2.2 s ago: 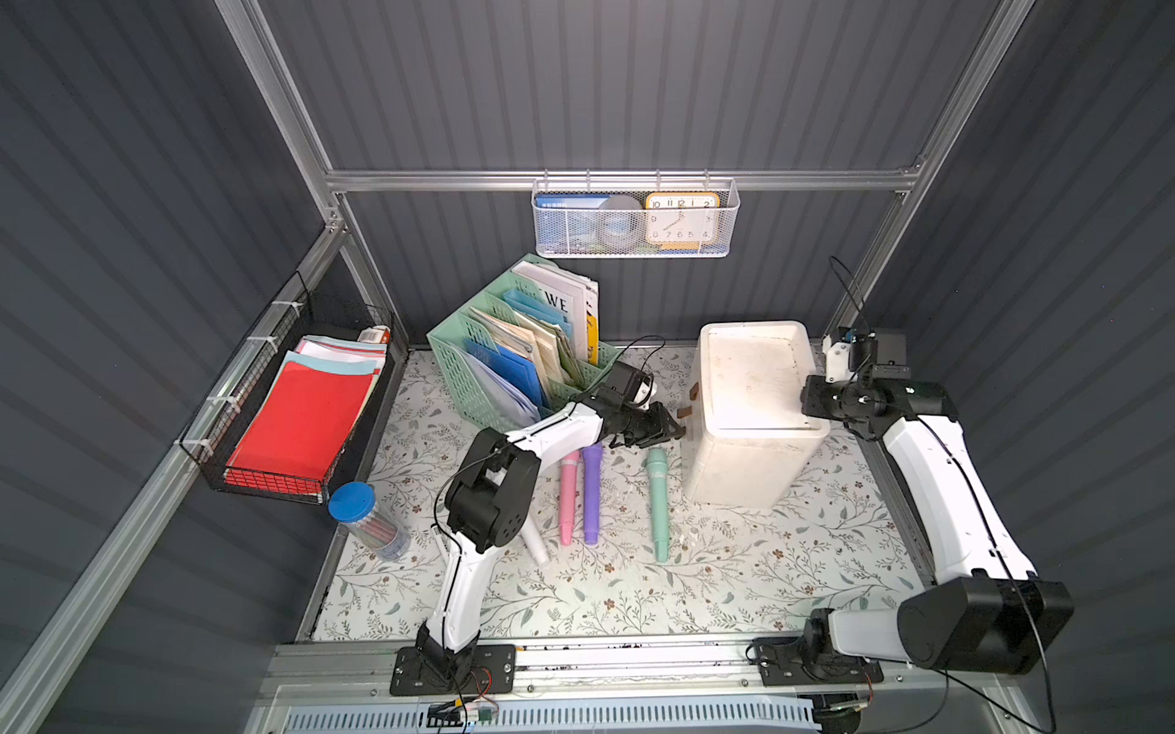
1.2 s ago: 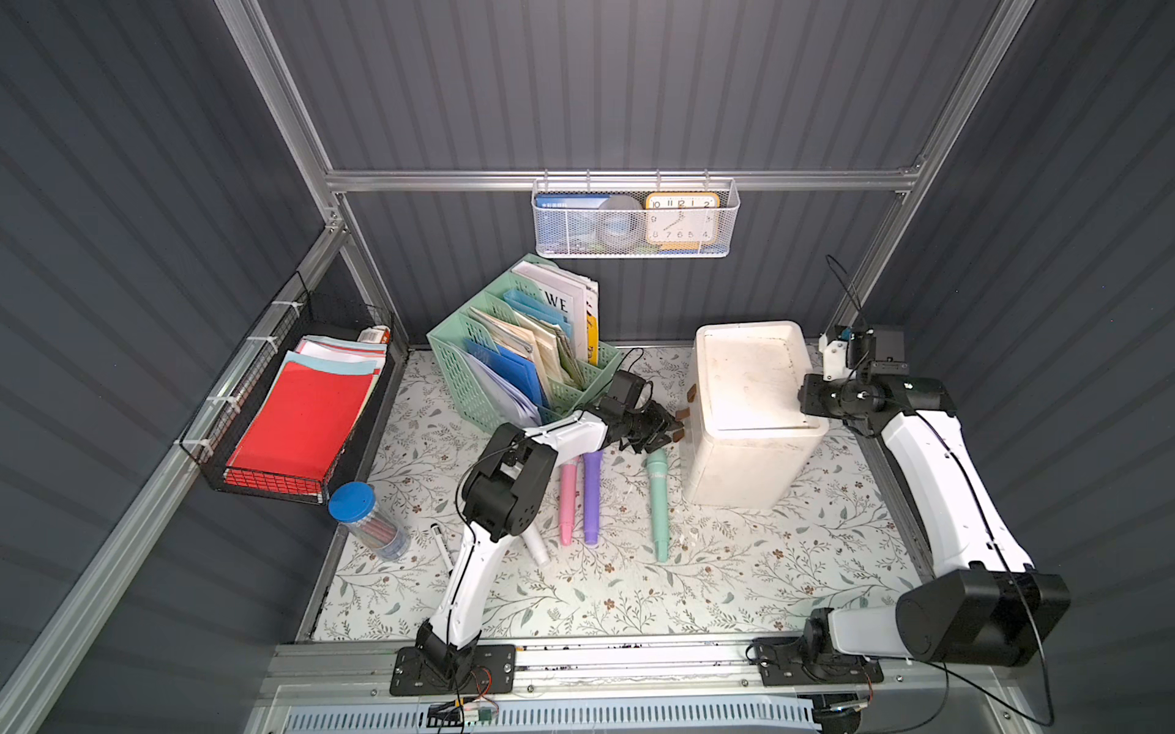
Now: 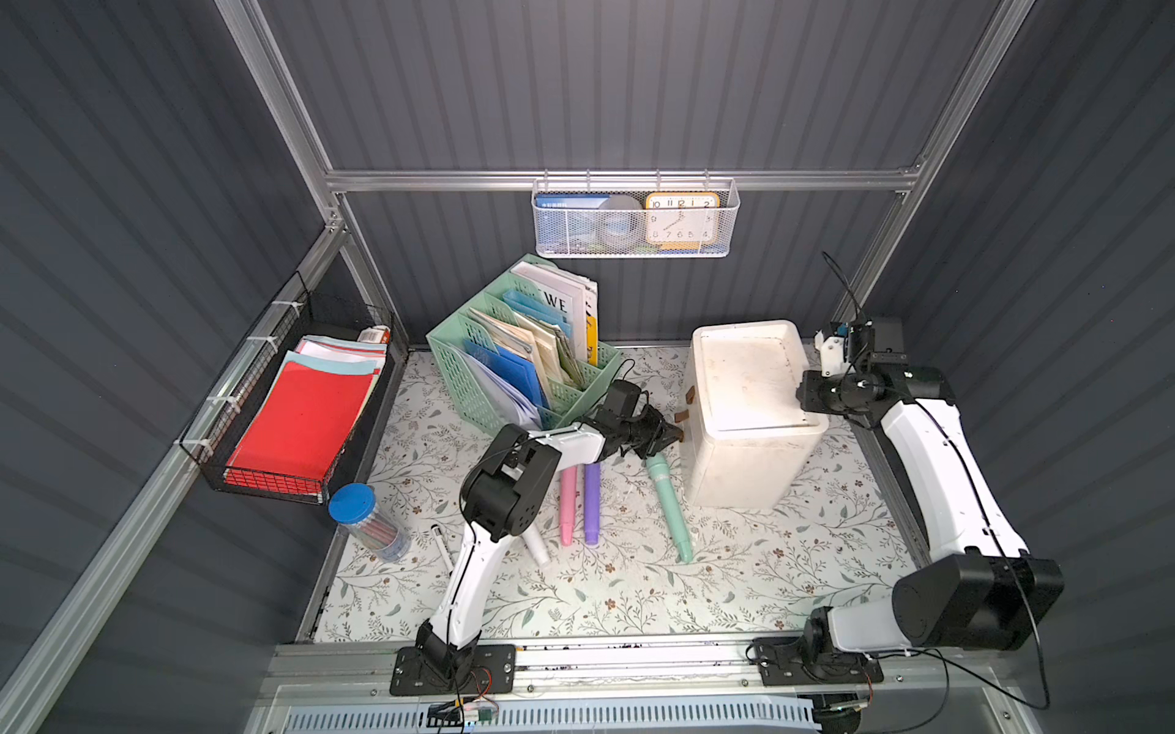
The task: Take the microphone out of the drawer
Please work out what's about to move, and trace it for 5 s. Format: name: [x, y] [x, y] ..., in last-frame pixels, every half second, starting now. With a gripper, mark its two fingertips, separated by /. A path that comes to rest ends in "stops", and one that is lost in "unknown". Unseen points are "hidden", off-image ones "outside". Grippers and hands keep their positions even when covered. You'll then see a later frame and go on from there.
white drawer with brown handle: [727, 440] [719, 441] [694, 443] [671, 444] stops
gold microphone: hidden hidden [679, 442] [659, 443] stops
mint green microphone: [670, 506] [666, 506] [649, 510] [629, 516] stops
robot's left gripper: [681, 437]/[682, 433] [677, 438]/[677, 438] [643, 438]/[643, 438] [617, 439]/[617, 439] [599, 440]/[612, 427] [623, 393]/[642, 384] [636, 414]/[656, 411] [649, 427]/[669, 427] [646, 440]/[665, 443] stops

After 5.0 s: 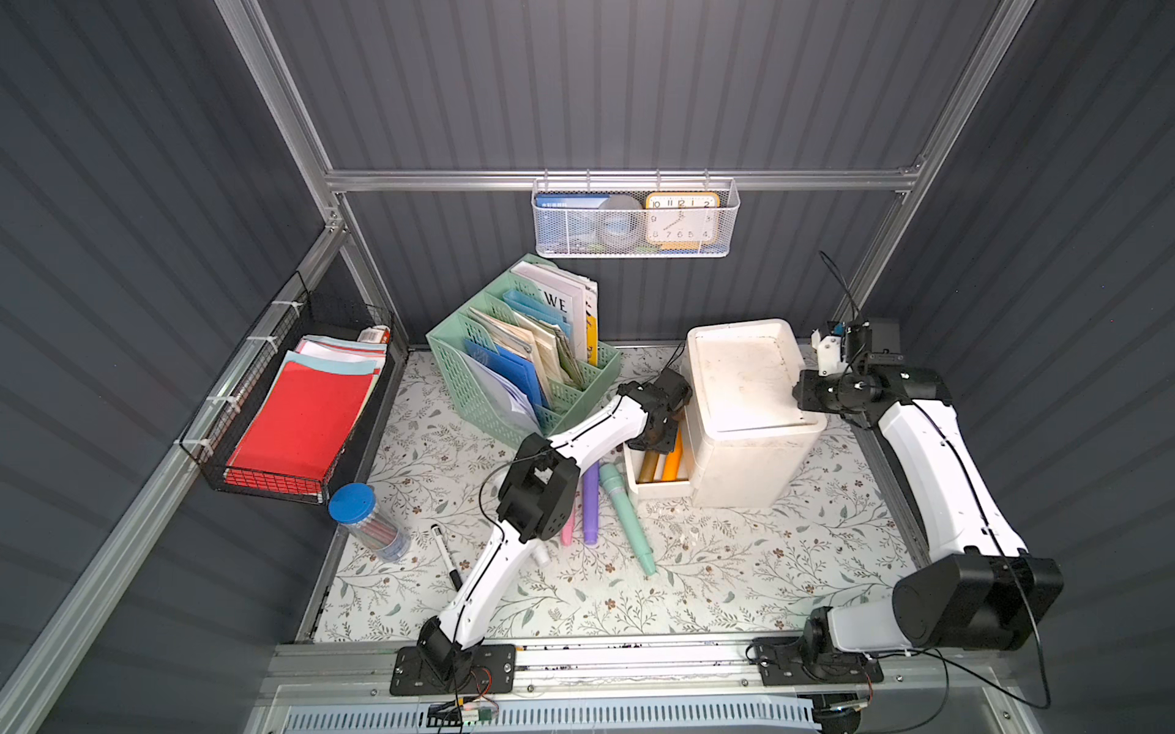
gold microphone: [654, 444] [654, 444] [659, 437] [618, 455] [569, 516] [525, 534] [499, 536] [513, 517] [524, 502] stops
white microphone: [521, 514] [521, 514] [521, 514] [521, 514] [521, 514] [521, 514] [521, 514] [537, 509] [550, 505] stops
robot's left gripper: [650, 444]/[664, 446] [652, 440]/[666, 441] [656, 421]/[670, 421] [614, 429]/[629, 429] [558, 498]/[574, 494] [515, 520]/[530, 514] [488, 527]/[502, 518] [509, 513]/[522, 505] [518, 505]/[535, 495] [513, 511]/[535, 497] [513, 483]/[539, 467]

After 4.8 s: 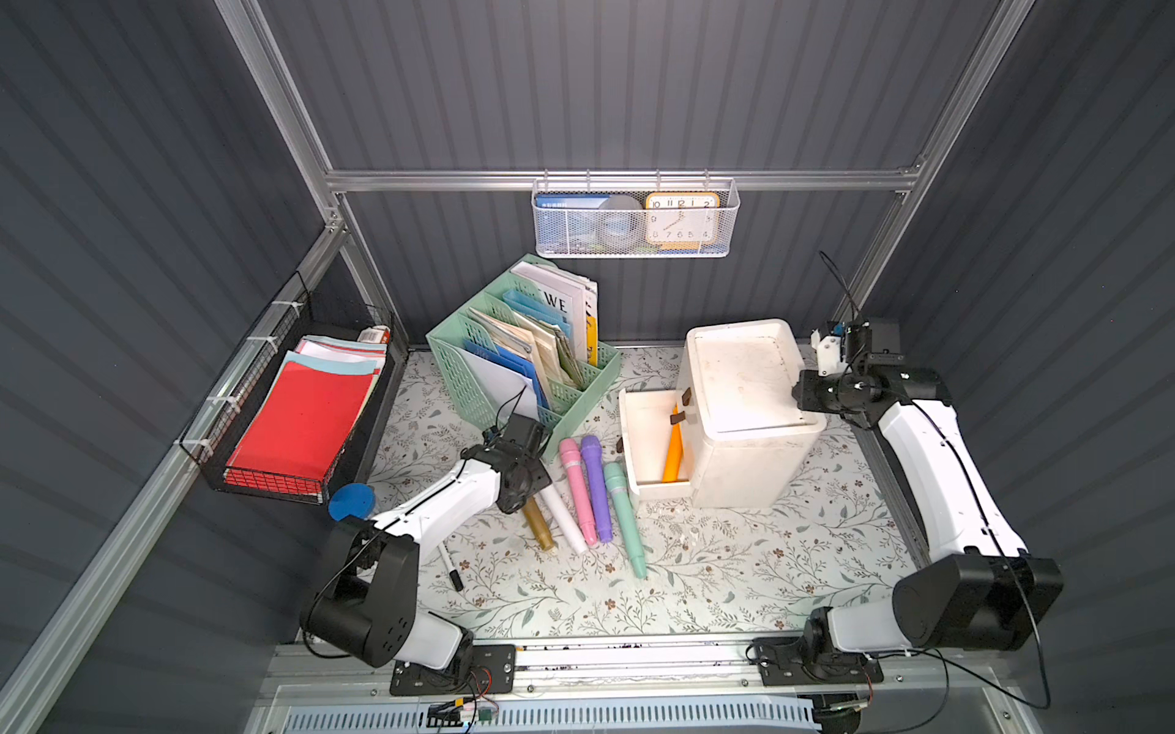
robot's left gripper: [512, 492]/[537, 477] [543, 465]/[569, 451] [605, 434]/[630, 427] [644, 435]/[667, 436] [654, 448]/[677, 452] [657, 454]/[680, 458] [657, 456]/[680, 461] [654, 458]/[668, 462] stops

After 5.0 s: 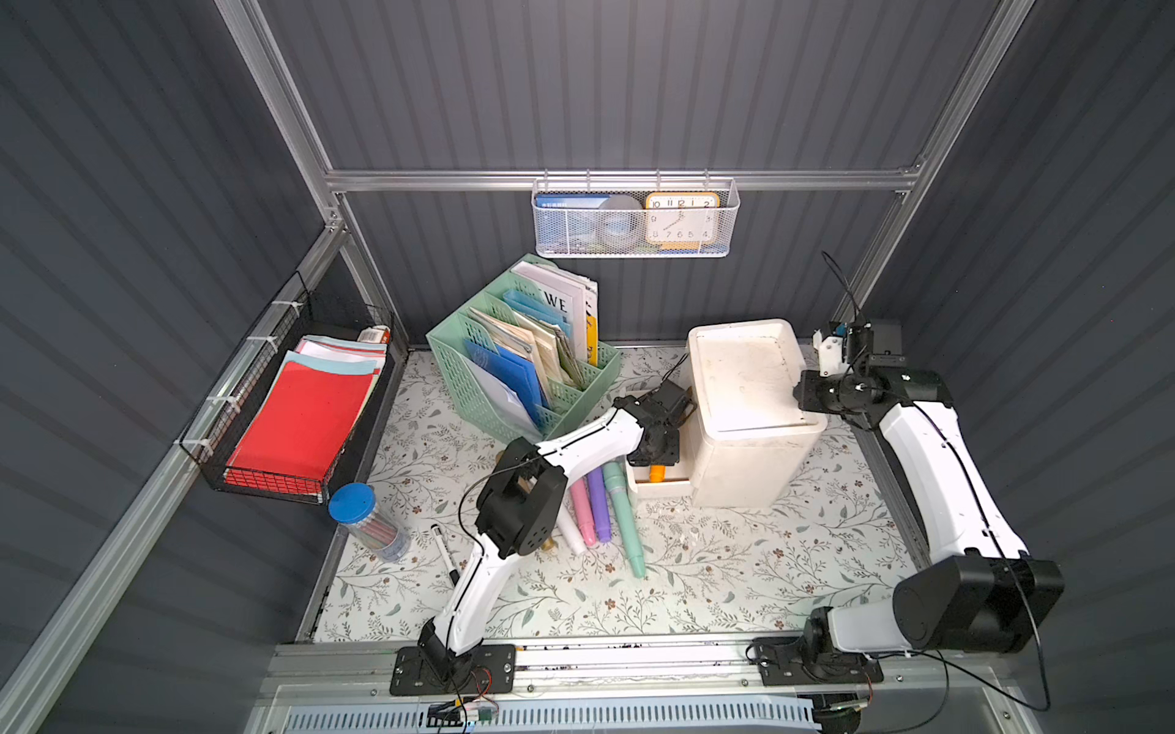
orange microphone: [663, 440] [661, 422] [639, 417] [601, 447] [568, 481] [531, 499] [510, 508] [514, 502] [520, 495] [511, 498] [497, 506]
robot's left gripper: [654, 455]/[668, 455] [655, 431]/[669, 428] [637, 423]/[651, 420] [597, 454]/[611, 452] [556, 503]/[571, 498] [524, 517]/[539, 510] [507, 527]/[522, 519] [513, 523]/[527, 516] [520, 511]/[534, 504] [511, 506]/[525, 498] [494, 533]/[508, 524]

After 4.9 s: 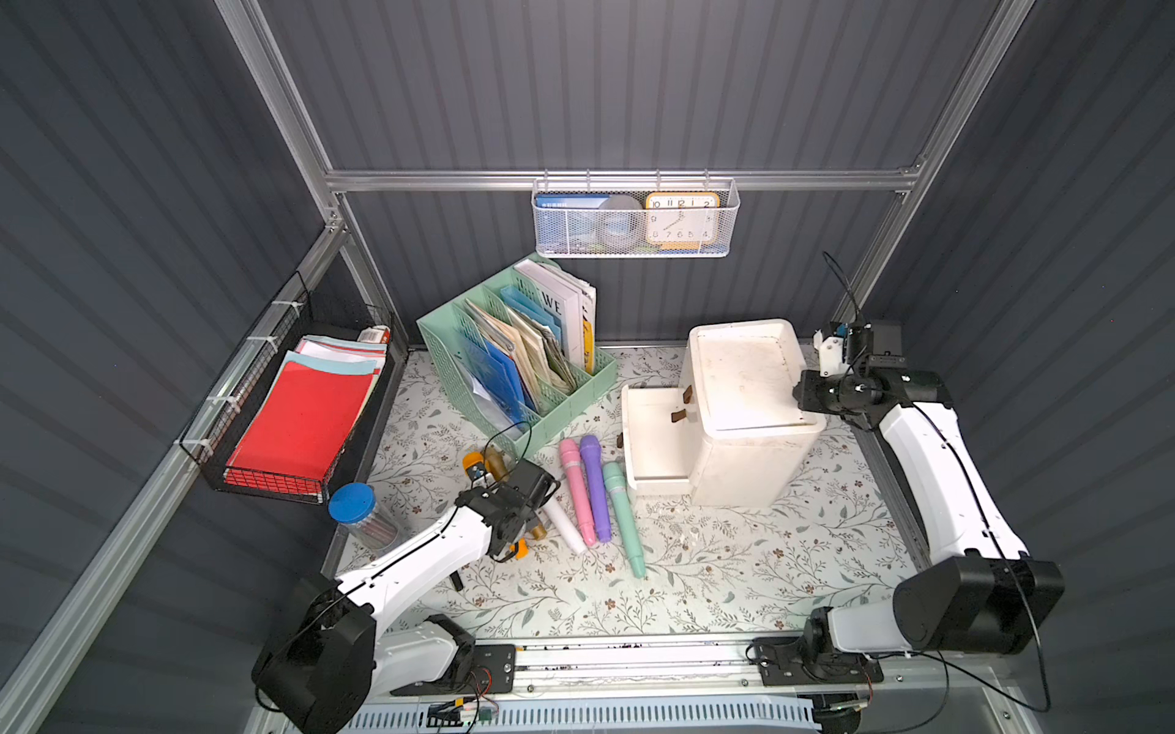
white drawer with brown handle: [666, 440] [666, 440] [666, 440] [666, 440] [666, 440] [666, 440] [679, 439] [703, 439] [724, 439] stops
robot's left gripper: [497, 525]/[511, 517] [498, 539]/[511, 530] [493, 542]/[519, 523] [512, 495]/[531, 481] [586, 443]/[586, 443] [611, 434]/[611, 434] [627, 438]/[627, 438] [660, 429]/[660, 429] [680, 428]/[680, 428] [660, 428]/[678, 421] [612, 391]/[653, 382]
robot's right gripper: [794, 392]/[802, 393] [794, 392]/[802, 393] [794, 392]/[802, 393] [794, 392]/[802, 393] [794, 392]/[802, 393] [794, 393]/[802, 394] [795, 392]/[803, 394] [795, 392]/[802, 394] [795, 392]/[802, 394] [781, 386]/[803, 392] [805, 357]/[853, 374]

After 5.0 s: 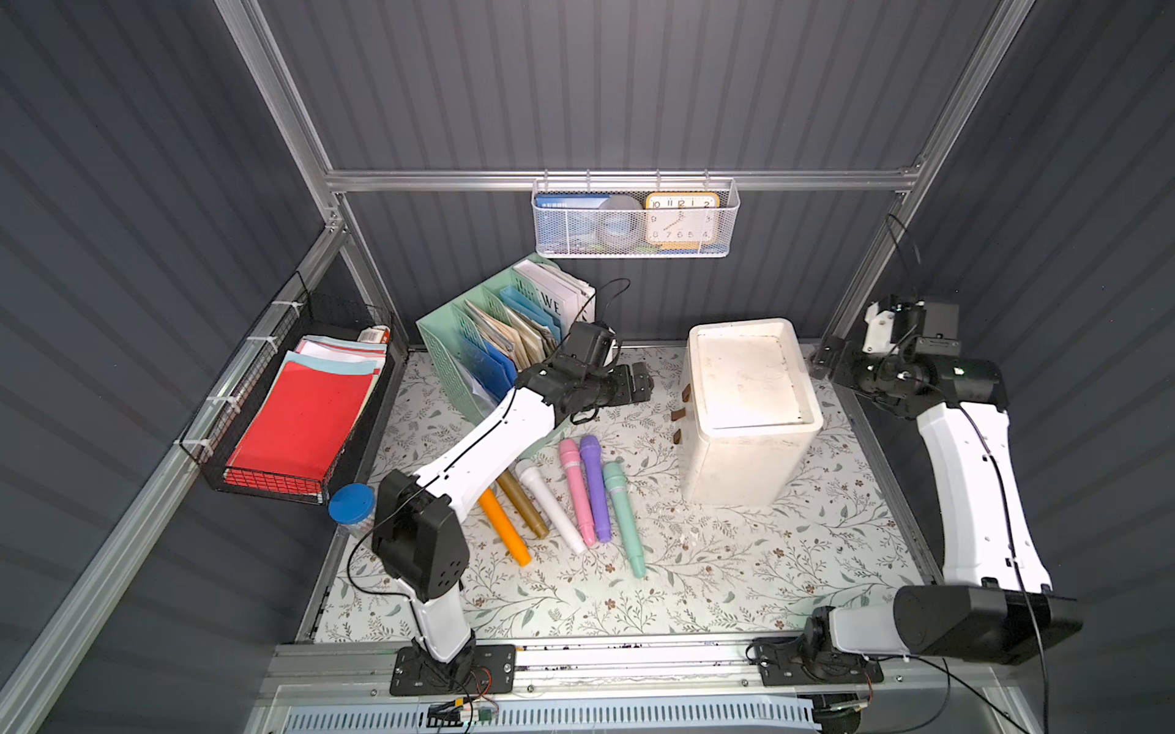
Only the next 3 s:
white drawer cabinet: [749, 413] [749, 413] [728, 416] stops
white drawer with brown handle: [725, 439] [725, 439] [707, 440] stops
robot's left gripper: [607, 390]/[649, 382] [505, 450]/[551, 449] [466, 469]/[511, 465] [451, 455]/[493, 449] stops
robot's right gripper: [812, 356]/[861, 374] [830, 432]/[871, 461] [776, 454]/[818, 466] [786, 435]/[831, 447] [787, 435]/[833, 447] [771, 439]/[814, 450] [772, 433]/[815, 444]

